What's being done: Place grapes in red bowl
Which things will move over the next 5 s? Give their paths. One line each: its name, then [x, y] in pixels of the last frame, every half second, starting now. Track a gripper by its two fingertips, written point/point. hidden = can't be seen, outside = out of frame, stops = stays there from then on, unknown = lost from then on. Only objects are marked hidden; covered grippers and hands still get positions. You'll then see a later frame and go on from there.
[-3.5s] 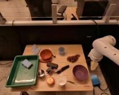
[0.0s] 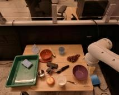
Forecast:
robot's right gripper: [89, 73]/[82, 59] [88, 74]/[80, 60] [87, 75]/[78, 61] [86, 74]/[77, 60] [83, 67]/[76, 54] [81, 64]/[74, 52] [79, 61]/[72, 50] [79, 60]/[71, 50] [78, 59]/[71, 50] [78, 62]/[70, 52] [77, 64]/[68, 54]

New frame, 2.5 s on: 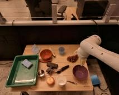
robot's right gripper: [81, 64]/[74, 52] [79, 61]/[72, 50] [79, 60]/[71, 50] [78, 59]/[71, 50] [78, 62]/[70, 52] [77, 64]/[68, 54] [76, 65]/[66, 56] [76, 64]/[67, 54] [77, 62]/[69, 52] [77, 62]/[71, 52] [77, 63]/[71, 54]

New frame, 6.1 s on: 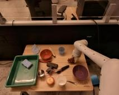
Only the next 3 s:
bunch of red grapes: [73, 60] [72, 58] [71, 57] [70, 55] [69, 54] [68, 53] [68, 52]
robot's right gripper: [73, 60]/[72, 59] [74, 57]/[74, 57] [75, 55]/[75, 54] [75, 54]/[75, 54] [72, 53]/[71, 53] [69, 52]/[69, 52] [68, 51]/[67, 51]

